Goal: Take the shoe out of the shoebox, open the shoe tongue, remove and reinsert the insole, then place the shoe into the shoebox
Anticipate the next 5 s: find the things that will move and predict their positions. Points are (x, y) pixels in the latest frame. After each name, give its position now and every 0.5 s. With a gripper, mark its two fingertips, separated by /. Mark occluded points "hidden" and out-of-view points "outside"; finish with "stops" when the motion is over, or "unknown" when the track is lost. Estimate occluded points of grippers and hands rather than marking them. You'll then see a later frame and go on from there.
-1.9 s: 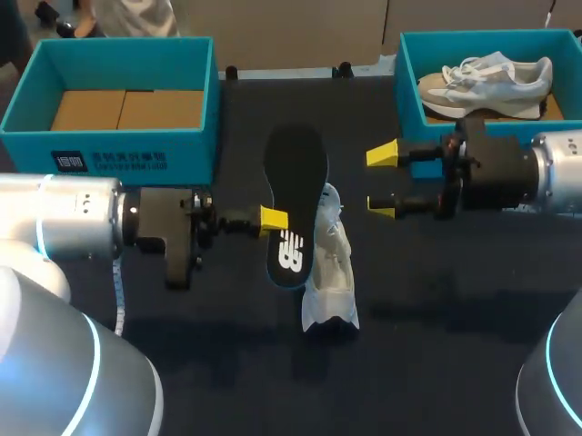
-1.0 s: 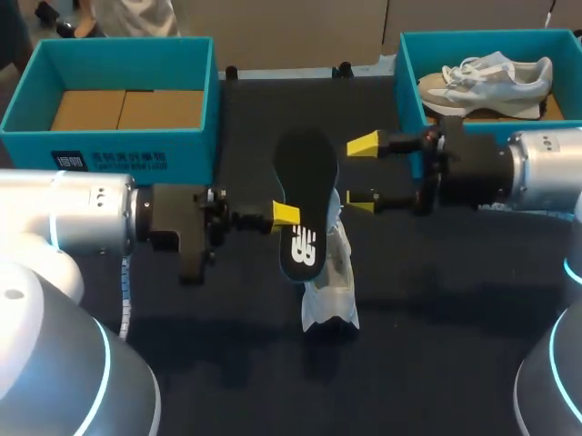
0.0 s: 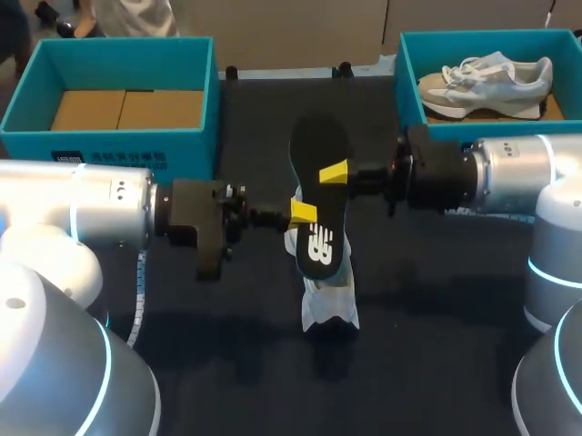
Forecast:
black insole with white logo: (320, 195) (325, 200) (326, 207) (321, 213) (314, 216) (308, 219) (306, 224) (306, 226) stops
robot's left gripper: (316, 216)/(315, 217) (306, 212)/(298, 225) (281, 200)/(263, 229) (281, 184)/(250, 214) (287, 176)/(248, 205) (306, 169)/(254, 195) (325, 171)/(267, 189) (328, 174)/(266, 184) stops
robot's right gripper: (320, 180)/(320, 182) (322, 184)/(322, 186) (325, 190)/(325, 192) (321, 197)/(321, 199) (312, 202)/(312, 204) (306, 204)/(306, 206) (305, 207)/(305, 209) (304, 210)/(305, 212) stops

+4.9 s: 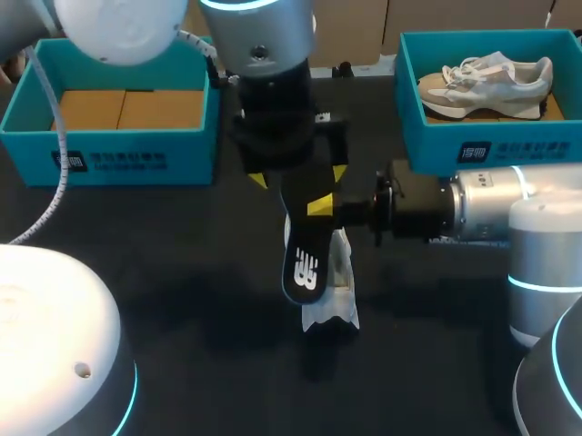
black insole with white logo: (308, 229) (313, 225) (317, 222) (317, 219) (313, 225) (311, 229) (309, 232) (303, 234) (298, 234) (294, 230) (292, 232)
robot's left gripper: (333, 176)/(270, 182) (318, 165)/(256, 177) (295, 172)/(238, 191) (276, 179)/(228, 205) (270, 177)/(239, 210) (266, 185)/(255, 219) (270, 183)/(267, 219) (288, 186)/(288, 204) (300, 187)/(300, 198) (304, 193)/(305, 196) (305, 199)/(305, 201)
robot's right gripper: (307, 213)/(307, 214) (312, 210)/(312, 212) (316, 206)/(316, 207) (316, 202)/(317, 204) (313, 208)/(313, 210) (311, 211)/(311, 213) (309, 213)/(309, 215) (299, 217)/(299, 219) (294, 216)/(294, 218) (290, 214)/(290, 216) (299, 205)/(300, 223)

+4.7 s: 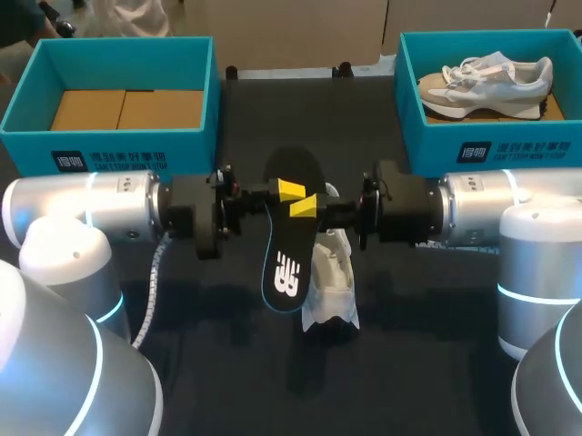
black insole with white logo: (293, 229) (291, 235) (290, 240) (288, 246) (288, 246) (288, 246) (288, 246) (288, 246) (288, 246) (286, 251) (284, 256)
robot's left gripper: (304, 194)/(305, 197) (302, 202)/(302, 205) (300, 208)/(300, 211) (300, 208)/(300, 211) (300, 208)/(300, 211) (300, 208)/(300, 211) (300, 208)/(300, 211) (300, 208)/(300, 211) (300, 208)/(300, 211) (301, 210)/(301, 213) (295, 224)/(295, 227)
robot's right gripper: (290, 214)/(290, 216) (312, 203)/(315, 231) (346, 205)/(349, 239) (353, 203)/(355, 238) (385, 206)/(384, 239) (399, 208)/(398, 239) (392, 221)/(397, 227) (394, 226)/(400, 215) (392, 250)/(397, 214) (393, 246)/(397, 208) (386, 253)/(388, 206)

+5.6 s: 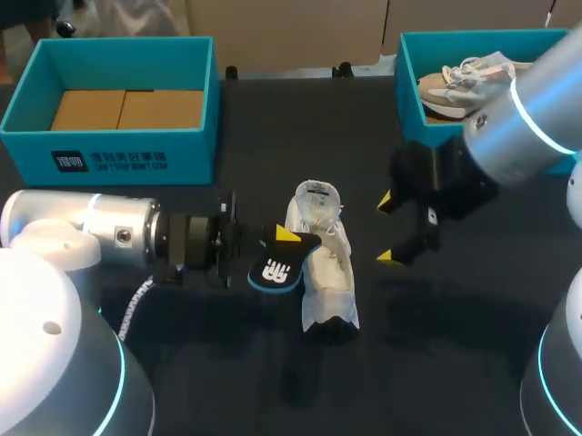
black insole with white logo: (286, 260) (289, 263) (294, 265) (300, 266) (304, 268) (310, 269) (317, 270) (317, 269) (318, 267) (323, 267) (324, 270)
robot's left gripper: (300, 242)/(300, 245) (307, 252)/(307, 256) (314, 256)/(313, 260) (322, 262)/(321, 266) (322, 264)/(322, 268) (326, 263)/(325, 267) (336, 268)/(336, 272) stops
robot's right gripper: (384, 261)/(384, 215) (375, 259)/(368, 210) (369, 271)/(360, 223) (362, 285)/(353, 239) stops

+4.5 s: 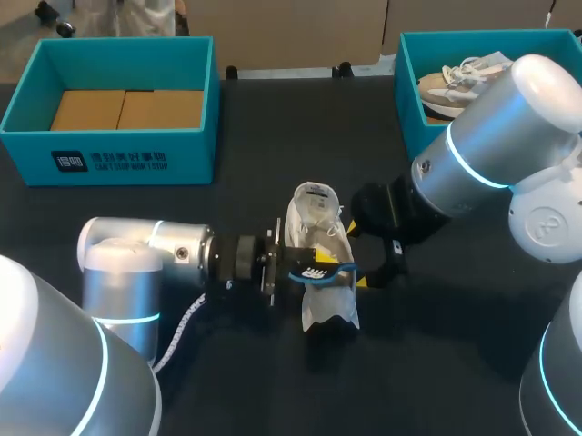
robot's left gripper: (337, 265)/(337, 268) (336, 266)/(336, 270) (339, 260)/(338, 274) (336, 256)/(335, 277) (323, 264)/(322, 275) (319, 270)/(319, 274) (321, 268)/(321, 271) (321, 265)/(320, 268) (322, 261)/(320, 276) (325, 268)/(324, 277) (325, 265)/(325, 268)

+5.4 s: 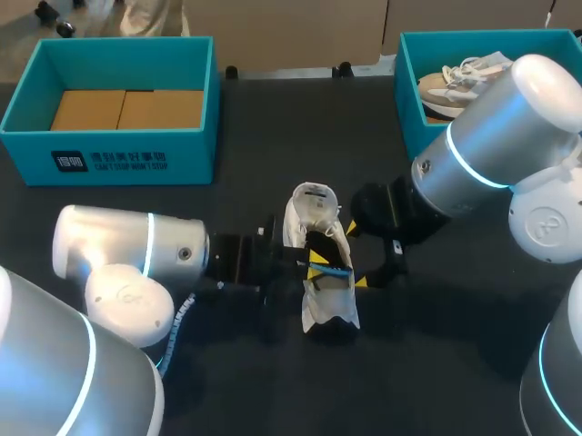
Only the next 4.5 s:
robot's left gripper: (325, 264)/(325, 267) (332, 266)/(330, 281) (331, 269)/(328, 285) (320, 275)/(319, 283) (322, 272)/(322, 275) (328, 266)/(326, 279) (321, 269)/(319, 281) (315, 277)/(315, 278) (319, 272)/(318, 274) (323, 266)/(321, 279)

